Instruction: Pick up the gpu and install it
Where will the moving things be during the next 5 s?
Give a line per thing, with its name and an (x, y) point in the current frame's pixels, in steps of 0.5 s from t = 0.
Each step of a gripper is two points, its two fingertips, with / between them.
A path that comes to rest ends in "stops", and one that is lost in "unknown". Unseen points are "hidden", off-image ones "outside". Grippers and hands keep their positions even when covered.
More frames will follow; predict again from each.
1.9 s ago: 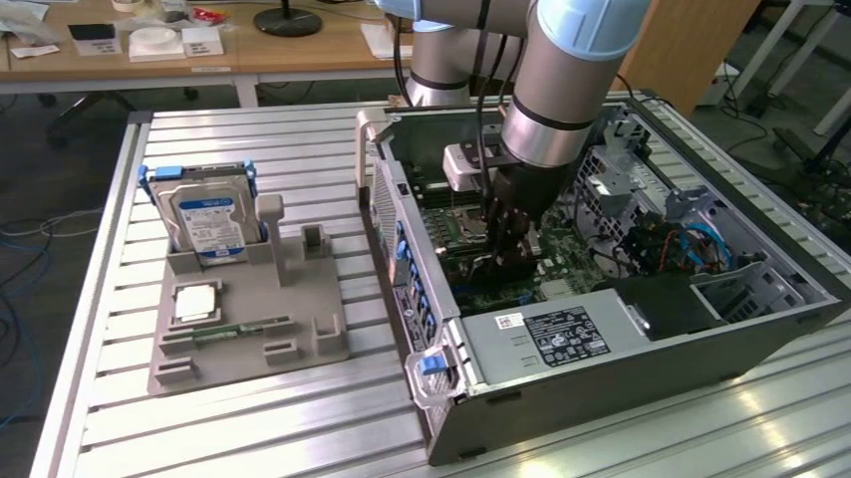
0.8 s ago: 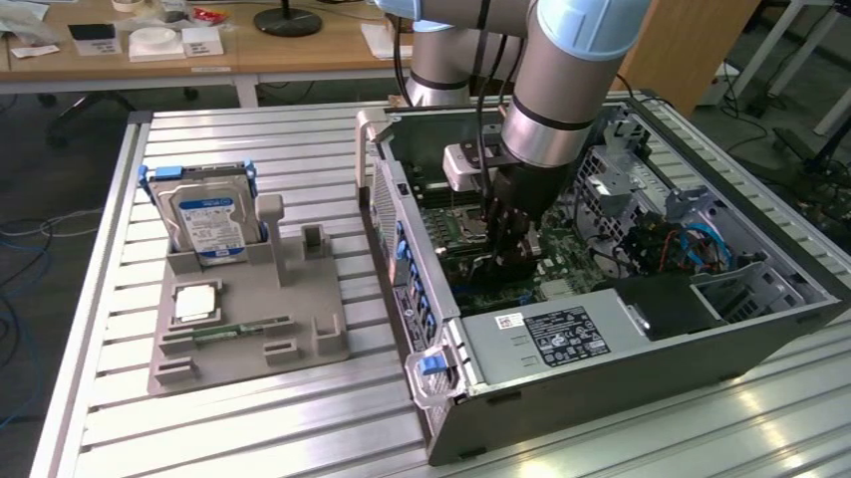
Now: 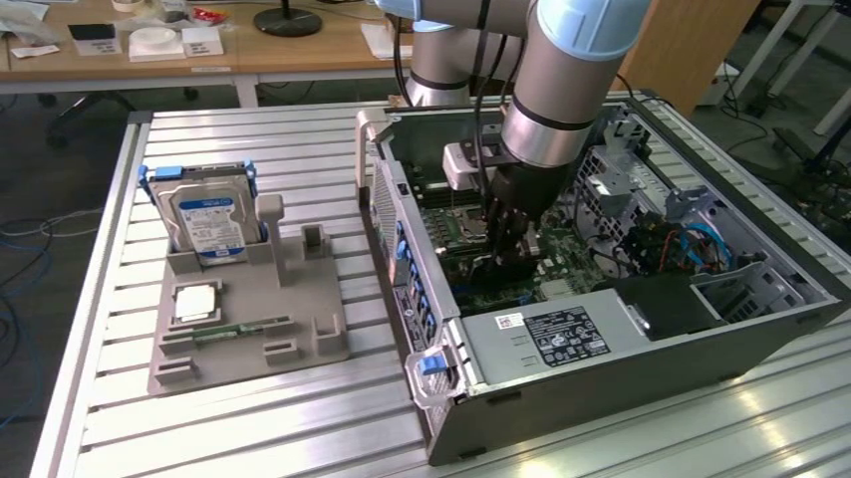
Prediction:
gripper: (491, 256)/(495, 266) (491, 256)/(495, 266) (490, 256)/(494, 266) (489, 256)/(494, 266) (488, 256)/(493, 266) (488, 256)/(492, 267) (488, 256)/(492, 267) (487, 255)/(493, 268) (485, 248)/(496, 274) (485, 245)/(497, 275) (487, 239)/(499, 269)

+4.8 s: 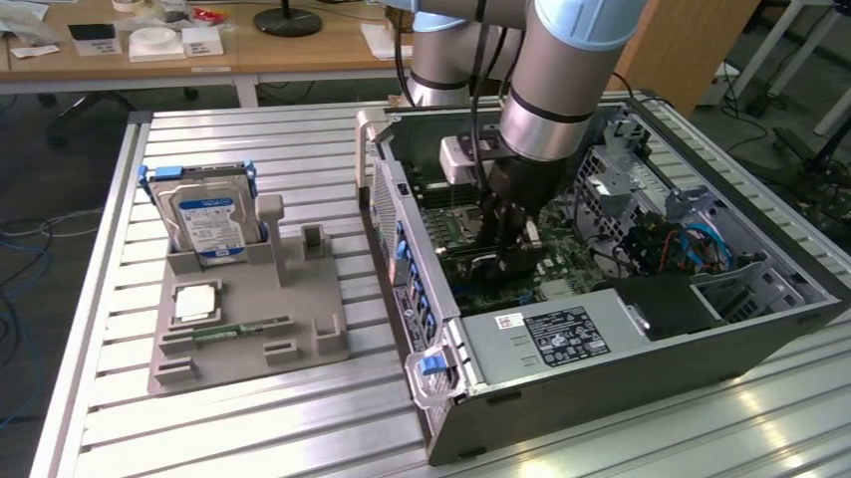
gripper: (486, 242)/(498, 272) (488, 234)/(501, 264) (490, 226)/(504, 257) (492, 221)/(505, 251) (493, 218)/(507, 248) (493, 218)/(507, 248) (493, 218)/(507, 248) (493, 218)/(506, 248) (495, 225)/(503, 243) (498, 232)/(500, 236) (499, 234)/(499, 234)

